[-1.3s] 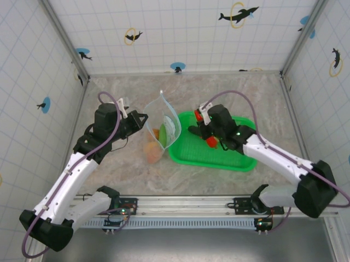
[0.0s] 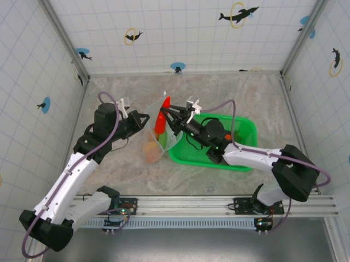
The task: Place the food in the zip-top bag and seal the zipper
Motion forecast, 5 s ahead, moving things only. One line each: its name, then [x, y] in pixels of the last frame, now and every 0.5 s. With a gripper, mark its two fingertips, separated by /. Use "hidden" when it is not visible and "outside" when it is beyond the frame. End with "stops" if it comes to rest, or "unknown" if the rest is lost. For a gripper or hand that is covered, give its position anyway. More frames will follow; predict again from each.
clear zip-top bag: [161, 130] [161, 131] [161, 133] [161, 134] [158, 128] [156, 122] [160, 135] stops
green plastic tray: [213, 141] [213, 141] [214, 141] [214, 141] [214, 141] [217, 142] [217, 142] [217, 142] [217, 142] [218, 141] [221, 138]
red chili pepper: [162, 116] [164, 126] [165, 135] [167, 145] [159, 139] [155, 125] [155, 139] stops
green vegetable: [162, 139] [161, 138] [160, 138] [158, 138] [161, 129] [159, 123] [162, 139] stops
orange-brown potato: [153, 155] [150, 154] [148, 154] [145, 153] [148, 152] [154, 150] [149, 159] stops
round orange-brown food: [154, 135] [153, 134] [153, 134] [152, 133] [153, 130] [150, 127] [148, 140] stops
robot's left gripper: [148, 116]/[148, 116] [149, 115]/[149, 115] [148, 116]/[148, 116] [148, 116]/[148, 116] [146, 116]/[146, 116] [141, 114]/[142, 114] [144, 119]/[144, 119] stops
robot's right gripper: [162, 108]/[165, 105] [160, 116]/[165, 110] [165, 106]/[171, 101] [176, 126]/[184, 122] [168, 120]/[169, 120] [168, 109]/[168, 109] [169, 112]/[179, 110] [203, 120]/[212, 120] [208, 140]/[220, 139] [205, 142]/[215, 140] [206, 142]/[207, 141]

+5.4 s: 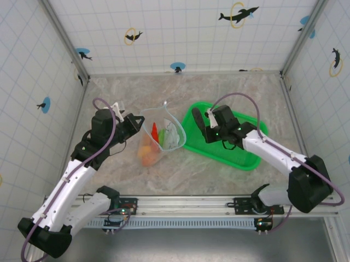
clear zip-top bag: [160, 135] [160, 135] [160, 135] [158, 134] [152, 132] [139, 136] [151, 134] [149, 134] [149, 132] [150, 132] [153, 133]
green plastic tray: [223, 136] [223, 136] [223, 136] [223, 136] [223, 136] [221, 136] [223, 136] [222, 136] [221, 127] [221, 123] [221, 123]
red chili pepper: [155, 139] [155, 139] [155, 139] [154, 137] [148, 133] [126, 140] [144, 136] [141, 135] [141, 132] [143, 132] [147, 132]
dark purple eggplant: [201, 123] [180, 120] [160, 117] [163, 135] [160, 132] [147, 142] [160, 141] [158, 141] [157, 140] [159, 140] [161, 142]
dark purple eggplant: hidden hidden [230, 128] [230, 128] hidden [229, 128] [229, 128] [229, 127] [224, 118] hidden hidden
orange carrot with green leaves: hidden hidden [233, 134] [233, 134] [233, 134] [231, 134] [231, 134] [231, 134] [228, 126] [217, 116] [201, 102]
green vegetable: [161, 139] [161, 139] [161, 139] hidden [154, 132] hidden [149, 135] [146, 134] [146, 132] [148, 132] [152, 133]
orange-brown potato: [149, 159] [149, 159] [149, 159] [148, 158] [144, 155] [126, 156] [142, 157] [139, 156] [138, 154] [139, 154] [142, 154]
yellow lemon: [145, 152] [145, 152] [145, 152] [144, 150] [139, 147] [116, 150] [136, 150] [133, 150] [132, 148] [134, 147] [137, 146]
round orange-brown food: [148, 140] [148, 140] [148, 140] [147, 138] [141, 134] hidden [137, 138] [135, 137] [133, 135] [135, 134] [138, 134]
robot's left gripper: [143, 118]/[143, 118] [143, 118]/[143, 118] [144, 118]/[144, 118] [144, 118]/[144, 118] [130, 115]/[130, 115] [129, 116]/[129, 116] [129, 116]/[129, 116] [128, 116]/[129, 116] [127, 114]/[127, 114] [129, 114]/[129, 113] [134, 114]/[134, 113]
robot's right gripper: [203, 134]/[204, 133] [188, 119]/[190, 118] [165, 132]/[167, 131] [163, 136]/[173, 129] [187, 115]/[197, 111] [225, 124]/[236, 128] [233, 128]/[241, 140] [233, 130]/[239, 140] [229, 119]/[234, 124] [229, 113]/[234, 117] [207, 93]/[212, 94]

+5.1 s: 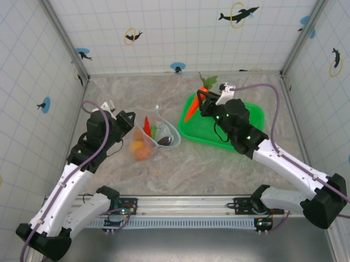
dark purple eggplant: hidden [223, 114] [223, 114] [223, 114] [223, 114] [223, 114] [223, 114] [221, 116] [219, 123] [214, 120] [203, 105]
orange carrot with green leaves: [198, 100] [169, 109] [157, 116] [156, 128] stops
robot's right gripper: [199, 91]/[205, 92] [167, 105]/[173, 101] [154, 114]/[161, 110] [153, 119]/[166, 109] [179, 102]/[190, 98] [209, 114]/[223, 115] [209, 112]/[225, 112] [206, 113]/[222, 111] [205, 118]/[217, 116] [212, 110]/[218, 110] [198, 95]/[204, 94]

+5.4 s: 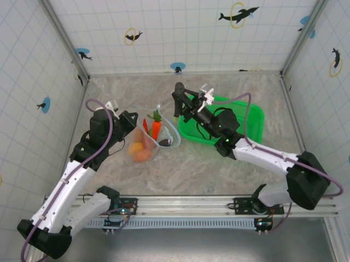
clear zip-top bag: [153, 133] [153, 133] [153, 134] [153, 134] [152, 134] [153, 134] [158, 128] [162, 129] [166, 131] [170, 134] [173, 135]
red chili pepper: [147, 134] [147, 133] [147, 133] [148, 133] [146, 134] [148, 134] [150, 136] [152, 136] [154, 134] [156, 133] [159, 135]
dark purple eggplant: [162, 143] [163, 143] [163, 143] [163, 144] [162, 144] [163, 146] [163, 143] [165, 141] [168, 139] [172, 137] [174, 137]
dark purple eggplant: [178, 102] [170, 115] [161, 128] [153, 141] [151, 142] [153, 143] [154, 140] [160, 139] [167, 138] [174, 138] [177, 138]
orange carrot with green leaves: [156, 128] [156, 127] [155, 127] [155, 127] [154, 128] [156, 128] [156, 122] [158, 125] [160, 129] [163, 134] [166, 137]
orange-brown potato: [142, 156] [142, 155] [142, 155] [142, 155] [141, 156] [142, 156] [150, 154] hidden hidden hidden hidden
yellow lemon: [136, 148] [136, 148] [136, 147] [136, 147] [134, 148] [137, 147] [144, 146] hidden hidden hidden hidden
round orange-brown food: [139, 136] [139, 136] [139, 136] [139, 135] [138, 136] [140, 136] [146, 135] hidden hidden hidden hidden
robot's left gripper: [137, 114]/[137, 114] [137, 114]/[137, 114] [137, 114]/[137, 114] [135, 114]/[135, 114] [135, 115]/[135, 114] [137, 116]/[137, 116] [150, 120]/[153, 117] [147, 112]/[153, 109] [125, 105]/[134, 102] [135, 120]/[145, 125] [139, 124]/[149, 134]
robot's right gripper: [174, 93]/[180, 89] [159, 99]/[164, 96] [144, 113]/[153, 105] [158, 97]/[167, 92] [167, 116]/[177, 112] [163, 128]/[168, 125] [162, 116]/[162, 115] [159, 96]/[159, 96] [155, 105]/[155, 104] [161, 116]/[161, 115] [164, 121]/[164, 121]

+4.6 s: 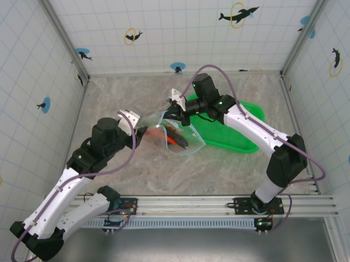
clear zip-top bag: [171, 134] [173, 135] [176, 136] [176, 137] [176, 136] [178, 131] [179, 134] [178, 136] stops
red chili pepper: [156, 133] [159, 136] [163, 139] [163, 139] [162, 139] [159, 137] [160, 142] [160, 143] [160, 144] stops
dark purple eggplant: [172, 136] [174, 137] [176, 138] [176, 138] [177, 138] [182, 135] [188, 137] [189, 138] [189, 138] [188, 139] [186, 140]
dark purple eggplant: [176, 138] [177, 139] [179, 140] [179, 140] [178, 141] [171, 144] [172, 147] [171, 147] [171, 148] stops
orange carrot with green leaves: [164, 135] [167, 137] [170, 139] [170, 139] [170, 139] [172, 137] [174, 140] stops
orange-brown potato: hidden hidden [164, 145] [164, 145] [166, 145] [176, 146] [177, 149] stops
robot's left gripper: [136, 121]/[146, 127] [141, 124]/[150, 136] [152, 125]/[157, 133] [157, 126]/[159, 130] [159, 128]/[159, 128] [161, 113]/[161, 113] [163, 118]/[163, 118] [163, 121]/[163, 122] [163, 122]/[163, 122] [162, 122]/[162, 122] [159, 122]/[160, 122]
robot's right gripper: [162, 117]/[162, 117] [164, 122]/[164, 121] [164, 122]/[164, 121] [164, 121]/[164, 121] [166, 118]/[166, 115] [174, 102]/[176, 96] [170, 115]/[170, 107] [165, 120]/[164, 115] [164, 121]/[164, 117] [164, 120]/[164, 118] [166, 121]/[166, 119]

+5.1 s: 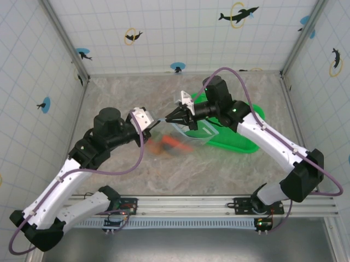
clear zip-top bag: [177, 137] [174, 136] [168, 137] [164, 138] [167, 143] [166, 145] [150, 138] [150, 135] [147, 135] [142, 136] [138, 136]
green plastic tray: [221, 123] [221, 123] [221, 123] [221, 123] [221, 123] [221, 123] [221, 123] [221, 123] [207, 119] [197, 116] [191, 114]
red chili pepper: [157, 145] [155, 144] [150, 144] [146, 145] [149, 152] [154, 157] [139, 150] [138, 145] [137, 147] [136, 149] [136, 150]
dark purple eggplant: [186, 140] [183, 138] [179, 139] [176, 140] [180, 144] [179, 145] [158, 134] [157, 130] [155, 130] [149, 129] [143, 128]
dark purple eggplant: [168, 148] [168, 148] [162, 149] [158, 150] [163, 155] [168, 158] [152, 145] [149, 140] [148, 140] [144, 141] [141, 141]
orange carrot with green leaves: [173, 142] [172, 140] [165, 140] [161, 141] [166, 146] [168, 150] [148, 138] [144, 133] [140, 133] [135, 135] [131, 137]
green vegetable: hidden hidden hidden hidden hidden [153, 150] [136, 146] [136, 140] [135, 141] [132, 144] [130, 146]
orange-brown potato: [176, 150] [175, 150] [172, 150] [169, 151] [175, 155] [182, 161] [170, 145] [168, 144] [167, 141] [163, 137] [159, 133]
yellow lemon: [164, 153] [166, 153] [160, 154] [156, 155] [162, 161] [168, 167] [161, 155] [157, 153] [158, 152] [158, 148] [158, 145]
round orange-brown food: [155, 148] [154, 150] [148, 150] [143, 152] [147, 160] [152, 167] [146, 157] [142, 153] [142, 154] [144, 154] [145, 154]
robot's left gripper: [159, 121]/[159, 121] [150, 118]/[150, 118] [138, 114]/[139, 114] [136, 116]/[136, 117] [140, 129]/[141, 130] [136, 121]/[136, 121] [114, 122]/[114, 122] [117, 117]/[128, 113] [97, 120]/[115, 111] [102, 120]/[122, 115] [99, 139]/[117, 134]
robot's right gripper: [167, 120]/[167, 119] [174, 122]/[174, 121] [190, 131]/[191, 130] [202, 132]/[203, 131] [206, 133]/[206, 132] [199, 132]/[207, 123] [217, 113]/[229, 108] [256, 112]/[269, 117] [239, 123]/[249, 131] [226, 121]/[244, 126] [244, 120]/[264, 125]

